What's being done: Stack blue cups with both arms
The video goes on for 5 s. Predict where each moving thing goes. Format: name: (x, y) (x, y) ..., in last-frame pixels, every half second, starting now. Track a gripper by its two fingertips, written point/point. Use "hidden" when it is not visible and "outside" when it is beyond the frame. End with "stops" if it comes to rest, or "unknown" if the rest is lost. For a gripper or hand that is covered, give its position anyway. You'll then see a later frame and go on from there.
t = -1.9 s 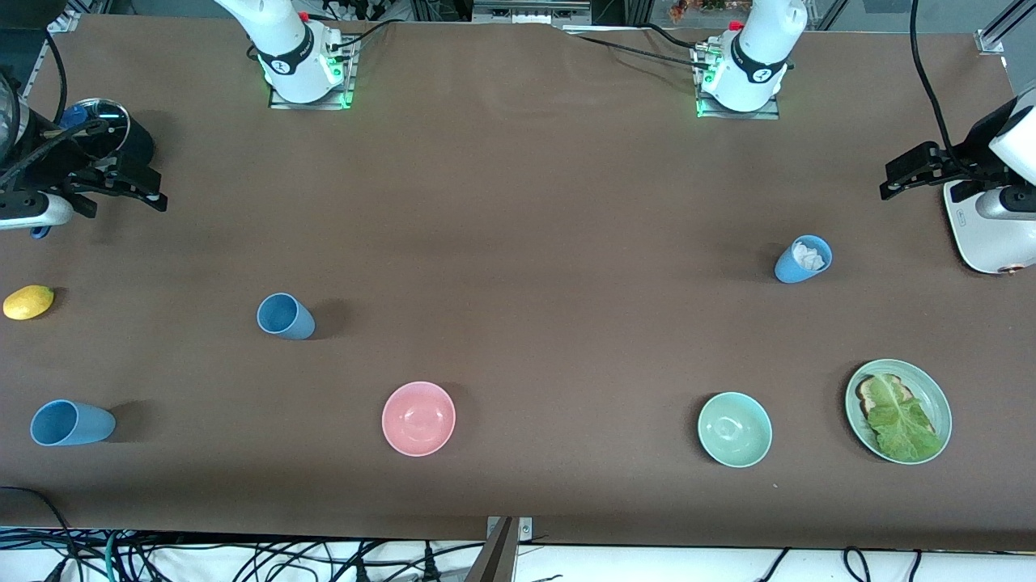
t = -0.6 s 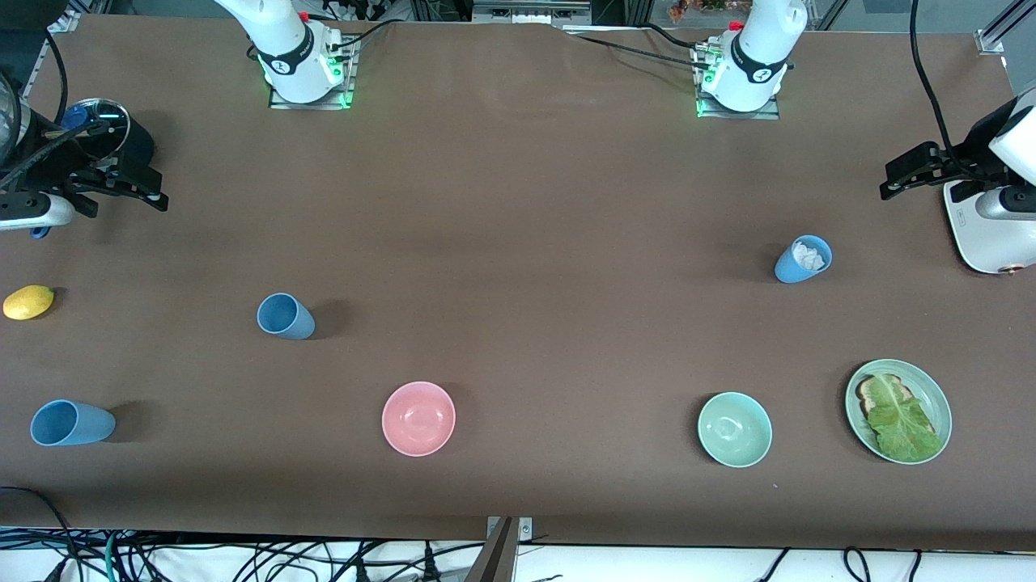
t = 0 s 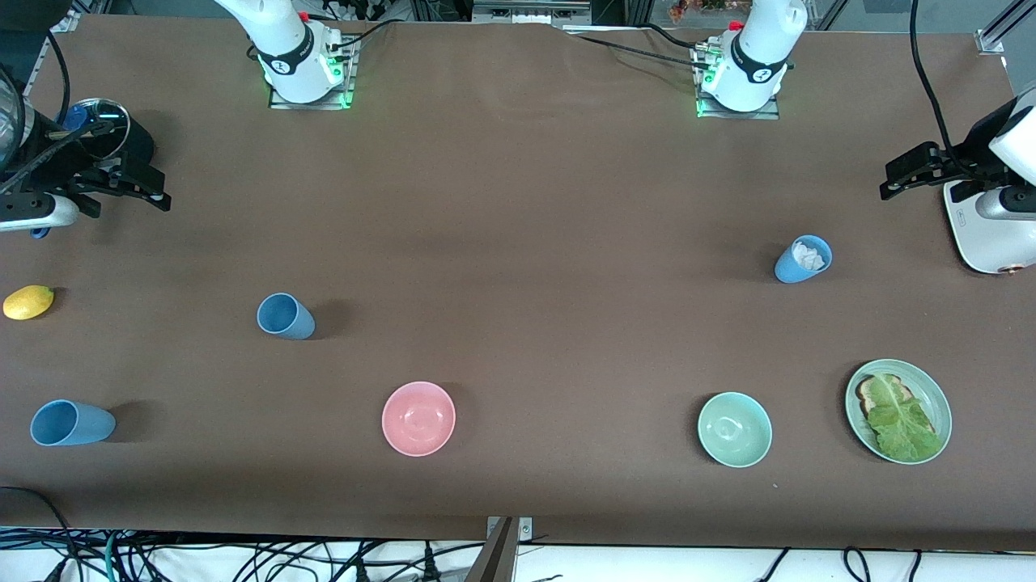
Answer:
robot's left gripper: (884, 192)/(950, 195) (886, 194)/(952, 197) (886, 200)/(952, 202) (876, 200)/(942, 204) (877, 200)/(943, 204) (878, 197)/(943, 202) (896, 194)/(958, 202) (875, 208)/(932, 218) (876, 221)/(928, 232) (851, 233)/(901, 243) (831, 238)/(878, 248)

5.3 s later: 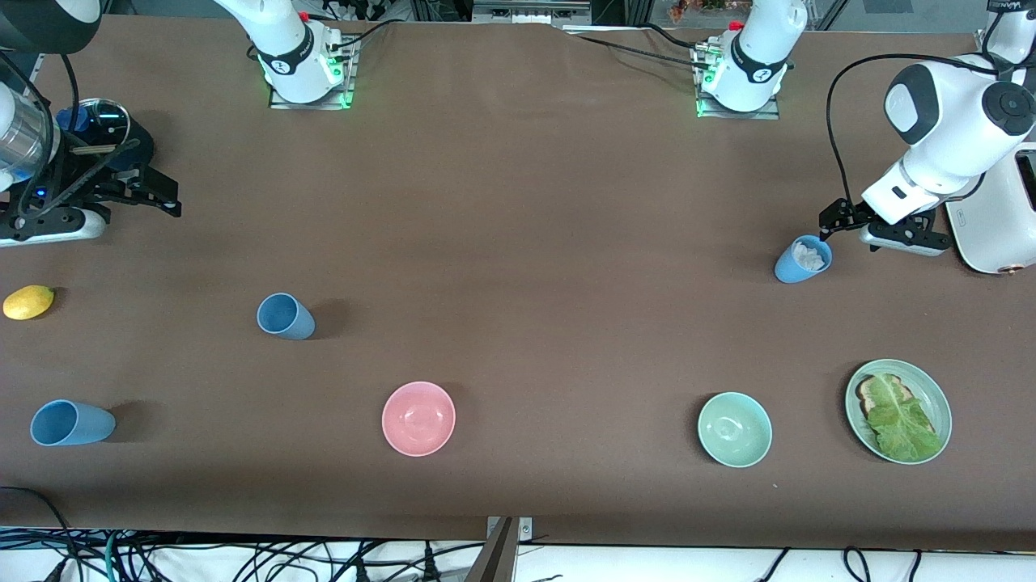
blue cup with crumpled white paper: (803, 260) (803, 260) (803, 260) (803, 260) (804, 262) (805, 263) (808, 264) (826, 252) (773, 238) (682, 223) (591, 208)
robot's left gripper: (824, 238)/(871, 247) (820, 246)/(866, 254) (815, 254)/(860, 262) (809, 260)/(854, 268) (812, 264)/(845, 270) (825, 269)/(829, 269) (824, 268)/(828, 269) (844, 256)/(848, 257) (838, 248)/(843, 249) (738, 225)/(743, 225) (613, 203)/(617, 202)
robot's right gripper: (111, 217)/(175, 211) (112, 217)/(177, 211) (115, 218)/(179, 211) (115, 217)/(180, 211) (116, 215)/(181, 209) (112, 215)/(177, 209) (109, 215)/(174, 211) (111, 215)/(176, 210) (112, 215)/(176, 210) (114, 217)/(178, 212) (131, 242)/(193, 237)

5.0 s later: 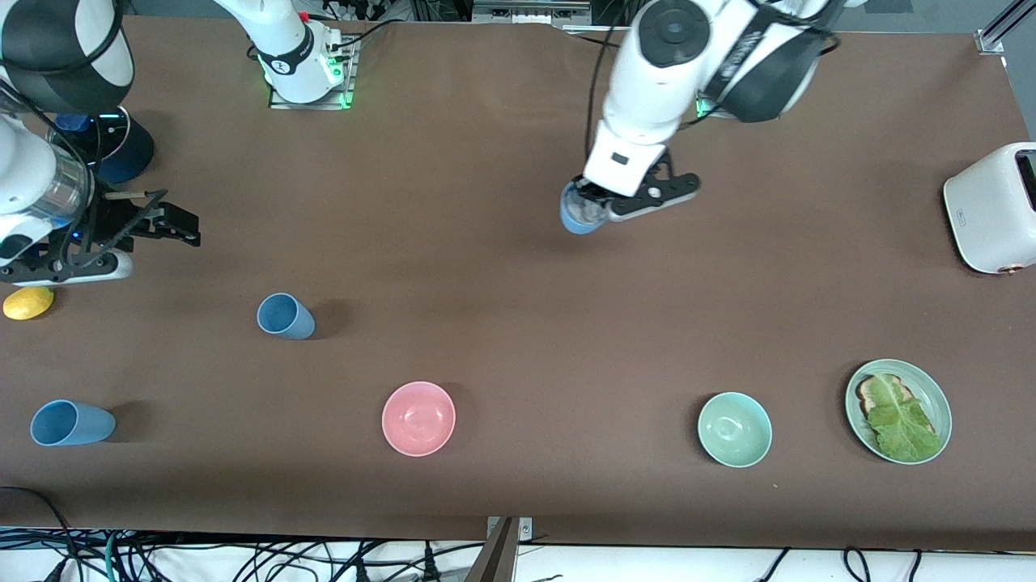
blue cup with crumpled white paper: (583, 207) (523, 217) (508, 241) (508, 261) (511, 269) stops
robot's left gripper: (604, 202)/(608, 201) (534, 206)/(537, 204) (522, 232)/(525, 230) (521, 255)/(524, 254) (525, 266)/(528, 264) (520, 275)/(535, 266) (511, 284)/(549, 264) (509, 280)/(552, 263) (544, 272)/(594, 263) (611, 252)/(671, 250) (707, 242)/(776, 235)
robot's right gripper: (133, 245)/(194, 240) (148, 268)/(207, 263) (151, 288)/(208, 282) (184, 309)/(235, 303) (205, 311)/(252, 307) (217, 321)/(262, 317) (231, 320)/(268, 317) (244, 320)/(268, 318) (259, 319)/(264, 318) stops

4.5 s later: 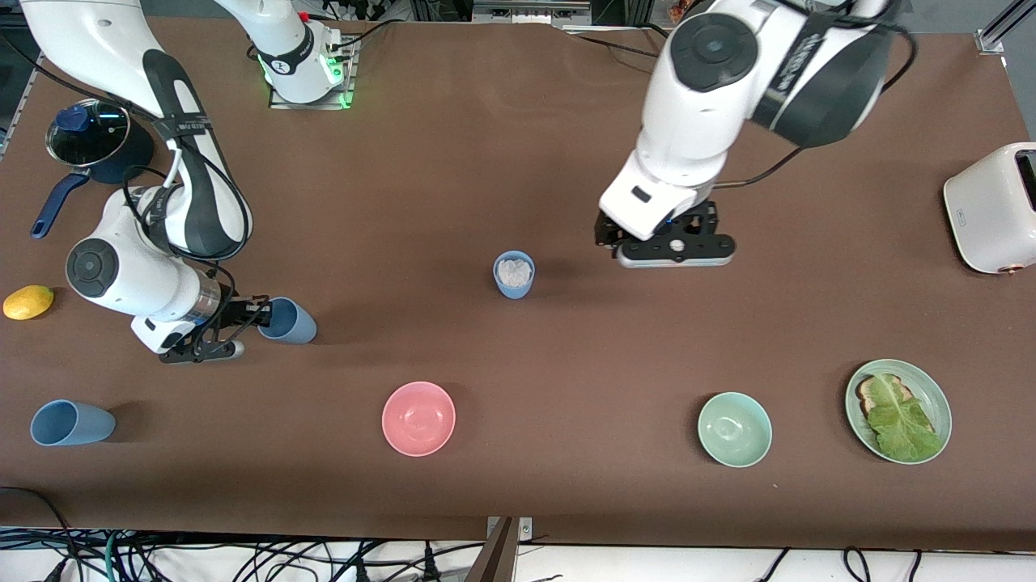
empty blue cup: (287, 322) (291, 314) (369, 288) (450, 257) (488, 246) (510, 246) (512, 253) (514, 261) stops
robot's left gripper: (616, 251)/(677, 250) (715, 242)/(784, 234) (794, 239)/(864, 224) (903, 243)/(980, 243) (935, 227)/(1012, 234) (903, 215)/(975, 227) (886, 206)/(955, 216) (869, 205)/(937, 211) (864, 205)/(931, 211) (854, 203)/(921, 210) (848, 200)/(914, 208)
robot's right gripper: (262, 322)/(264, 322) (264, 316)/(267, 316) (347, 290)/(349, 290) (426, 252)/(429, 252) (473, 232)/(476, 232) (487, 239)/(489, 239) (488, 248)/(490, 248) (495, 251)/(497, 252) (491, 253)/(496, 255) (476, 252)/(504, 263) (395, 271)/(446, 286)

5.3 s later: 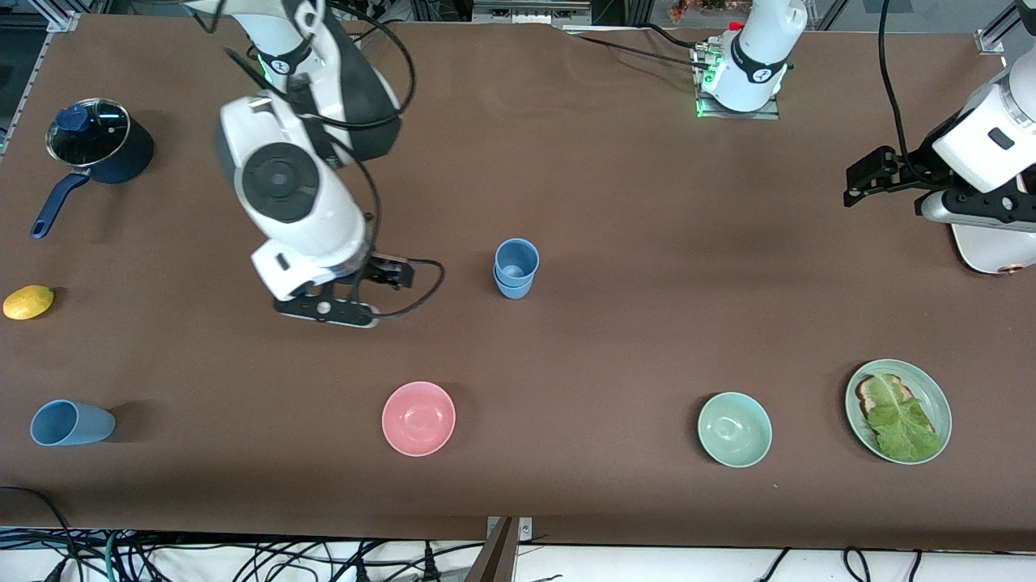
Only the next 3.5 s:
robot's right gripper: (338, 274)/(393, 284) (208, 247)/(272, 249) (106, 193)/(171, 192) (114, 184)/(178, 181) stops

